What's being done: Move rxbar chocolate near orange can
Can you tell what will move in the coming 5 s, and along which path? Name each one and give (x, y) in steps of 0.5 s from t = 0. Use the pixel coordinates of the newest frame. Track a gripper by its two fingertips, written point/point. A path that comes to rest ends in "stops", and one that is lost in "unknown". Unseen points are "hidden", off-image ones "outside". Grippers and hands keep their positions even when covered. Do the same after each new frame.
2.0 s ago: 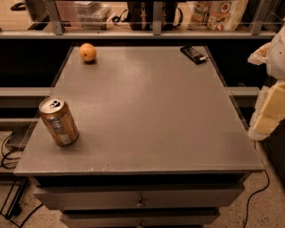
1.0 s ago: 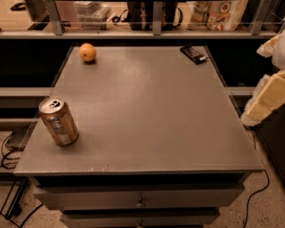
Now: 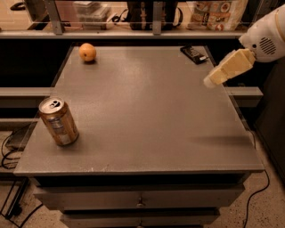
robot gripper: (208, 83)/(241, 41) (204, 82)/(237, 41) (190, 77)/(224, 41) (178, 72)/(209, 41) (170, 65)/(199, 40) (166, 60)/(195, 38) (166, 62)/(195, 41) (168, 63)/(197, 43) (170, 61)/(198, 43) stops

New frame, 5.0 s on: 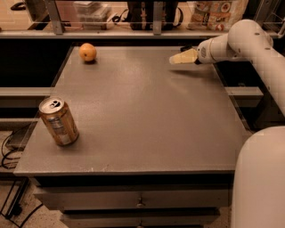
black chocolate rxbar: (194, 55) (194, 55) (194, 55) (190, 54) (187, 53) (187, 53) (187, 53) (187, 53) (175, 49) (163, 43) (160, 41)
robot gripper: (171, 61)/(198, 45) (172, 61)/(198, 45) (175, 61)/(197, 46) (181, 59)/(191, 48) (187, 57)/(187, 51) (187, 57)/(187, 51) (187, 57)/(187, 51) (187, 57)/(187, 51) (178, 49)/(179, 44) (169, 40)/(170, 36) (167, 37)/(167, 33)

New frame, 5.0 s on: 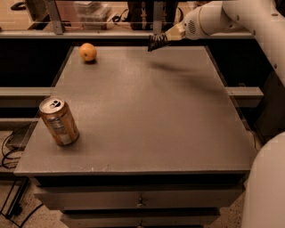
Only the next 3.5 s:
black chocolate rxbar: (160, 41) (153, 46) (145, 53) (135, 61) (125, 72) (114, 88) (108, 109) (104, 125)
robot gripper: (167, 37)/(167, 33) (160, 42)/(160, 38) (152, 48)/(151, 44) (143, 55)/(142, 50) (131, 64)/(130, 60) (121, 78)/(120, 74) (115, 98)/(114, 93) (112, 114)/(111, 109)

